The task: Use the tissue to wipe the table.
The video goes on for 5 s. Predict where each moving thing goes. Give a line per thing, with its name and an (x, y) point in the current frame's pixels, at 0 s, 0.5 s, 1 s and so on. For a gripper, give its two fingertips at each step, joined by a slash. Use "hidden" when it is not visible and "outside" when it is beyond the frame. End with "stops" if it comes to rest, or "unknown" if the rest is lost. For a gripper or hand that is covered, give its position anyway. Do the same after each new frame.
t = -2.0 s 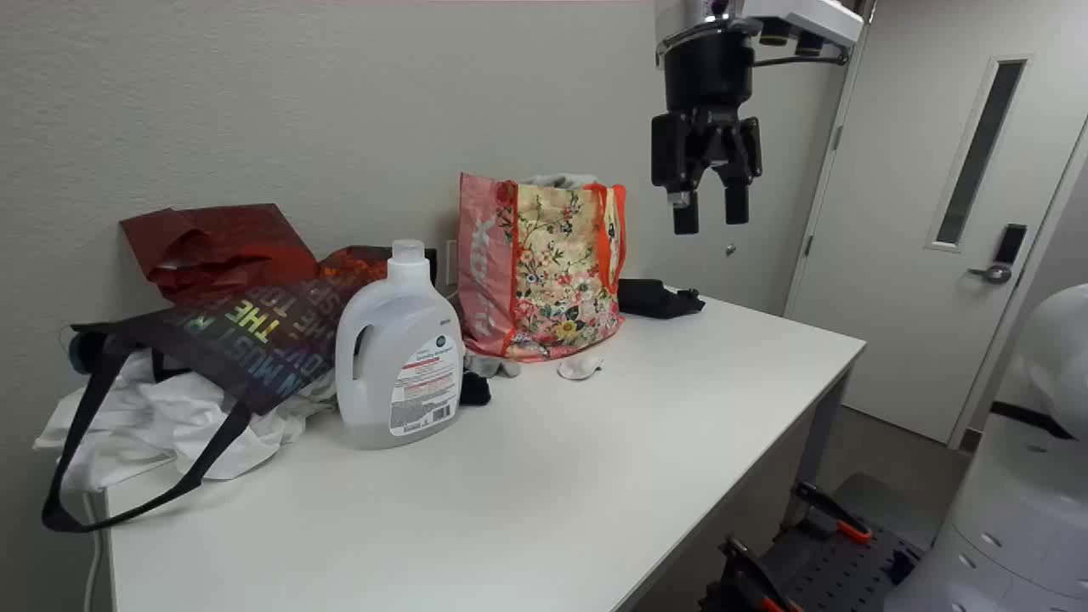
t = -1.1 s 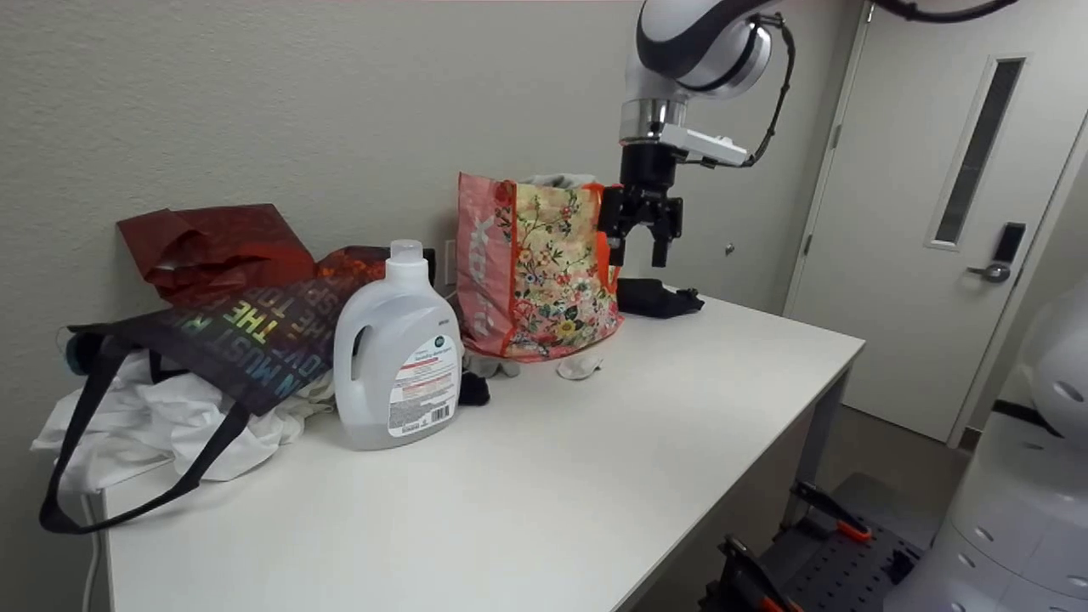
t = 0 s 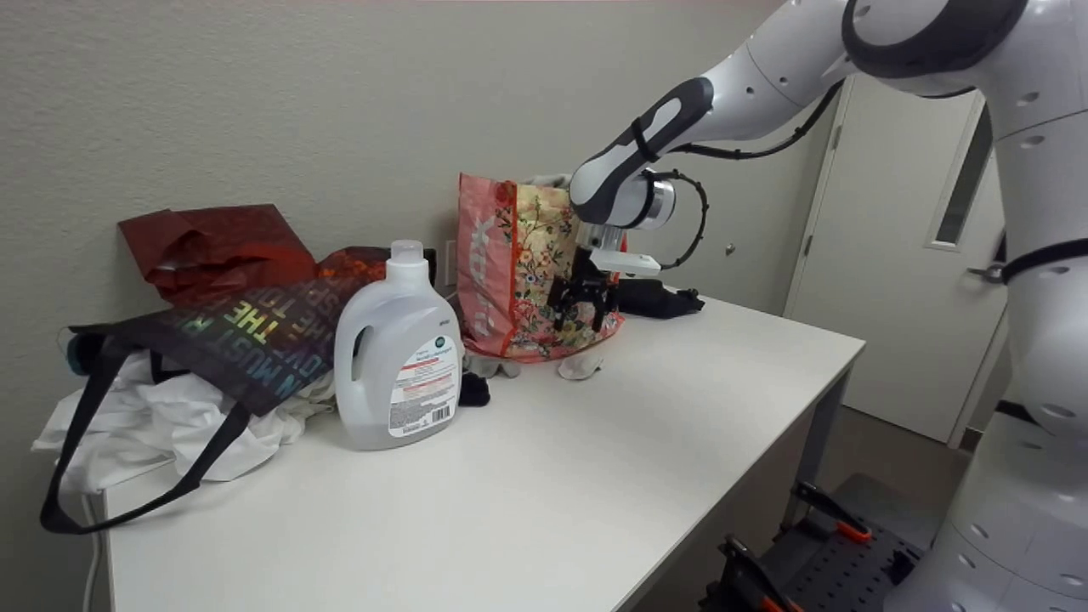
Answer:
white tissue: (580, 367) (580, 367) (578, 367) (591, 385) (603, 403) (616, 419) (627, 406) (607, 416) (563, 453) (616, 461) (695, 430)
gripper: (594, 331)/(560, 330) (600, 350)/(567, 352) (593, 366)/(573, 368) (588, 371)/(584, 371) (591, 403)/(587, 404) (627, 418)/(624, 419) (658, 404)/(654, 404) (617, 408)/(613, 408) (567, 450)/(563, 451) (623, 472)/(619, 474) (707, 434)/(702, 434)

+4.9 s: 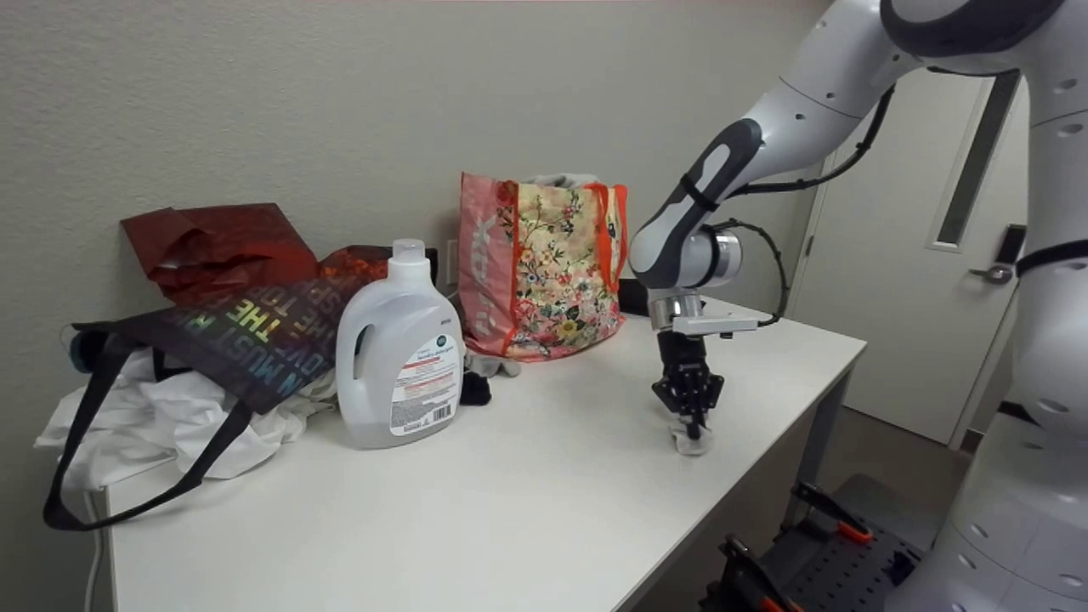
white tissue: (690, 437) (720, 389) (651, 365) (617, 391) (641, 398) (676, 393) (649, 378) (617, 382) (602, 414) (592, 446) (557, 436)
gripper: (696, 440)/(692, 440) (734, 390)/(729, 390) (664, 363)/(660, 363) (614, 394)/(610, 394) (658, 404)/(653, 405) (690, 395)/(686, 396) (664, 377)/(660, 377) (618, 383)/(614, 383) (612, 411)/(607, 411) (599, 451)/(595, 453) (574, 453)/(570, 454)

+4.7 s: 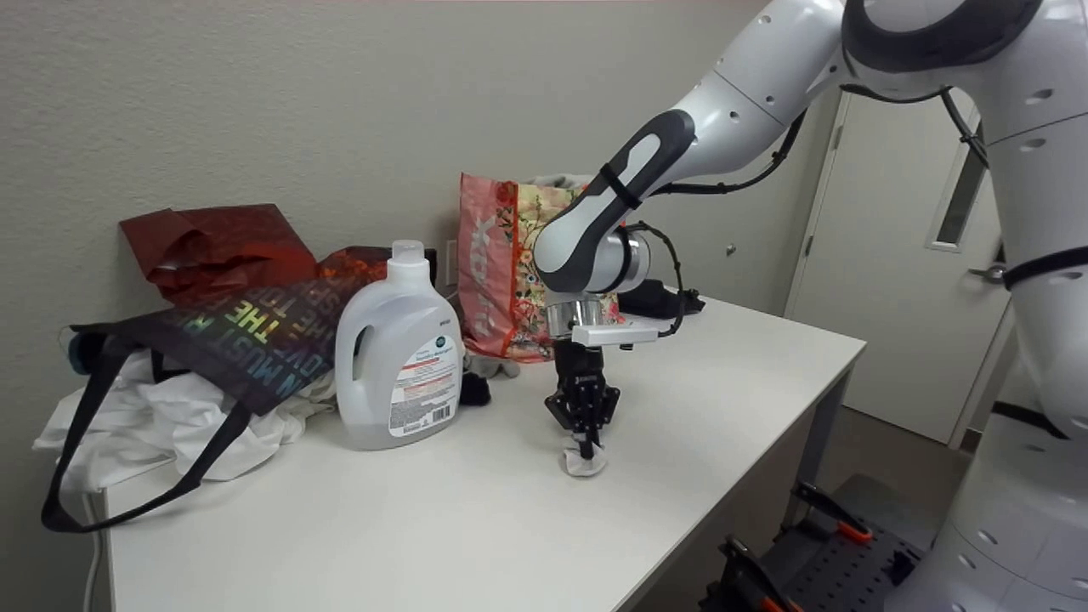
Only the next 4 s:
white tissue: (585, 459) (532, 415) (485, 374) (473, 351) (467, 355) (465, 367) stops
gripper: (592, 456)/(588, 457) (542, 438)/(537, 439) (494, 371)/(489, 372) (473, 339)/(469, 339) (472, 347)/(466, 347) (481, 347)/(452, 348) (489, 333)/(444, 331) (530, 298)/(480, 294) (590, 230)/(541, 217)

